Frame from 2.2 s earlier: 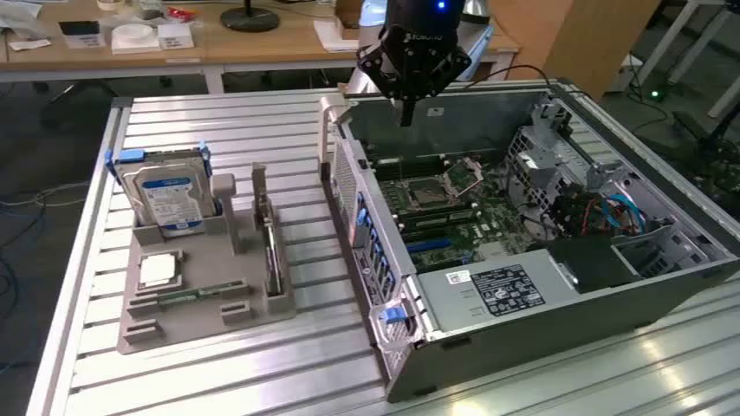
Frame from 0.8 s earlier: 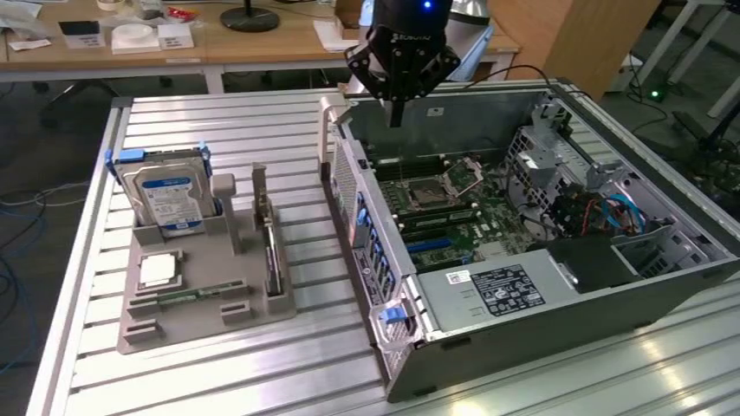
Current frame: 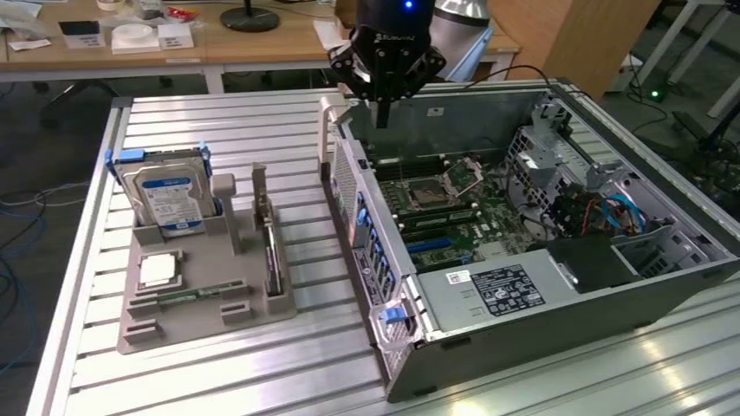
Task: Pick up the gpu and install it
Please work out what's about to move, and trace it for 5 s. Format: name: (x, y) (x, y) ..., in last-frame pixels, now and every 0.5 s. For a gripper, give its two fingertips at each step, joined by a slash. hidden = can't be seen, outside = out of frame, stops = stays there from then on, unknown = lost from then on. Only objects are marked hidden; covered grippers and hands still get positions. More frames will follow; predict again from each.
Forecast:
gripper: (378, 123)/(378, 123) (370, 124)/(370, 124) (363, 125)/(362, 125) (357, 125)/(356, 125) (351, 126)/(350, 126) (345, 126)/(345, 126) (339, 127)/(339, 127) (332, 127)/(331, 127) (323, 128)/(322, 128) (316, 129)/(315, 129) (307, 129)/(306, 129)

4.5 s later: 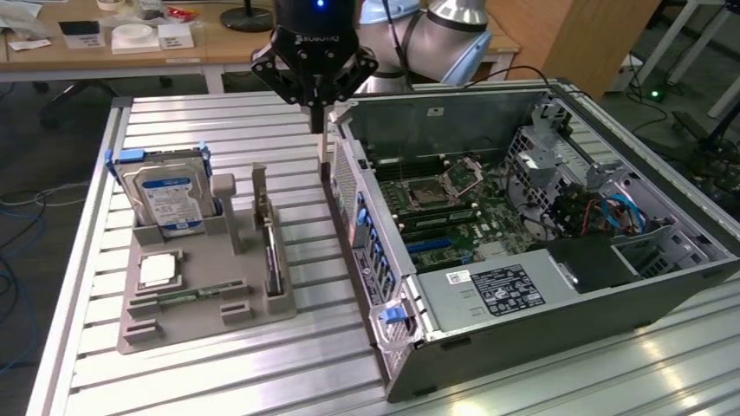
gripper: (316, 129)/(315, 129) (307, 129)/(306, 129) (298, 130)/(298, 130) (290, 131)/(289, 131) (280, 132)/(280, 132) (270, 132)/(270, 132) (261, 133)/(260, 133) (252, 134)/(251, 134) stops

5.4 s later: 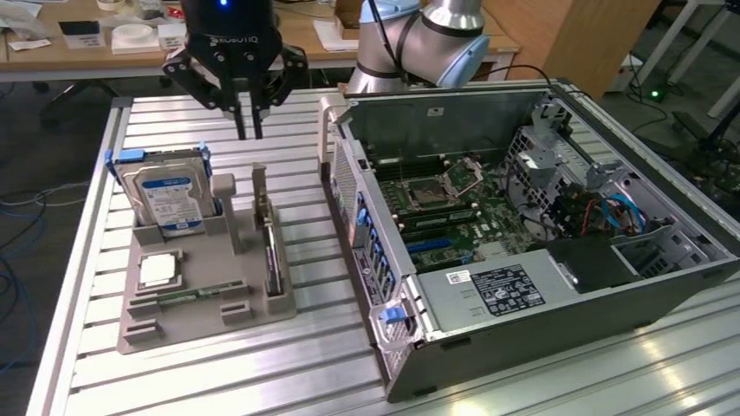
gripper: (255, 134)/(245, 134) (263, 133)/(236, 134) (273, 130)/(225, 133) (277, 129)/(221, 132) (278, 132)/(221, 135) (279, 138)/(222, 140) (279, 143)/(222, 145) (282, 156)/(224, 159) (285, 165)/(228, 168) (285, 170)/(229, 176) (285, 174)/(229, 179)

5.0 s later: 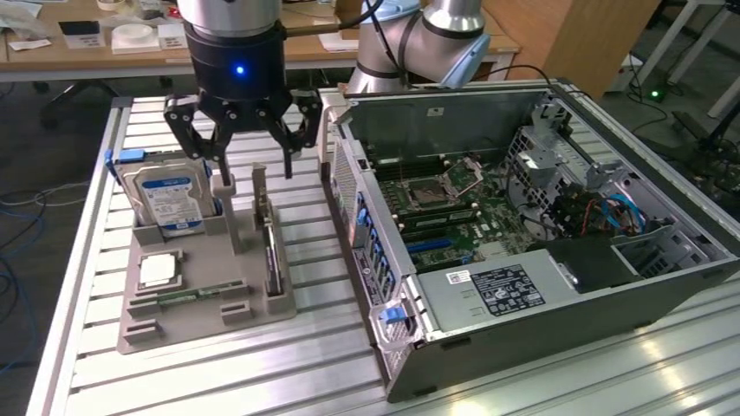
gripper: (285, 174)/(229, 179) (285, 177)/(230, 183) (285, 180)/(231, 187) (286, 183)/(232, 191) (286, 187)/(233, 195) (287, 190)/(235, 200) (287, 196)/(236, 207) (287, 202)/(237, 212) (288, 207)/(238, 217) (288, 212)/(239, 222) (288, 217)/(239, 226)

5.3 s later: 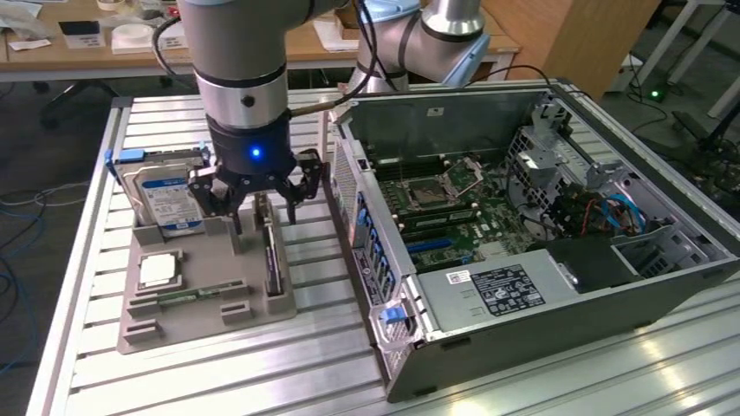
gripper: (288, 220)/(240, 229) (289, 225)/(241, 234) (289, 229)/(242, 238) (289, 234)/(243, 242) (289, 237)/(244, 246) (290, 241)/(244, 250) (290, 245)/(245, 254) (290, 249)/(246, 258) stops

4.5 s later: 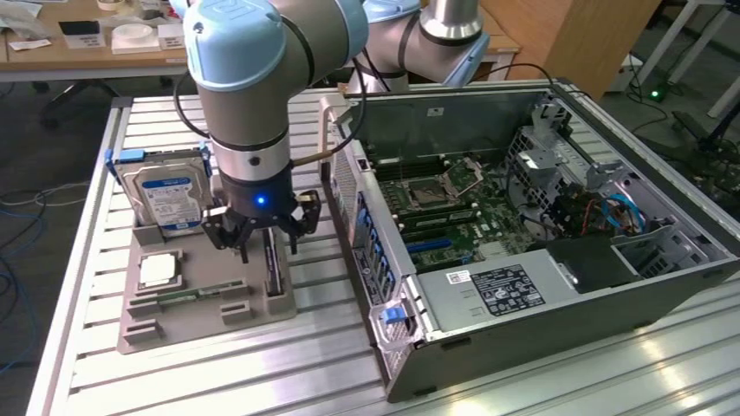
graphics card with metal bracket: (267, 233) (267, 233) (267, 233) (267, 233) (267, 233) (267, 233) (267, 233) (267, 231) (266, 227) (266, 224) (264, 213)
gripper: (291, 251)/(246, 258) (289, 252)/(248, 259) (286, 253)/(252, 259) (283, 254)/(255, 259) (279, 255)/(259, 259) (276, 256)/(263, 258) (277, 256)/(263, 258) (277, 256)/(263, 258) (276, 253)/(263, 256) (275, 244)/(261, 246) (274, 233)/(259, 235)

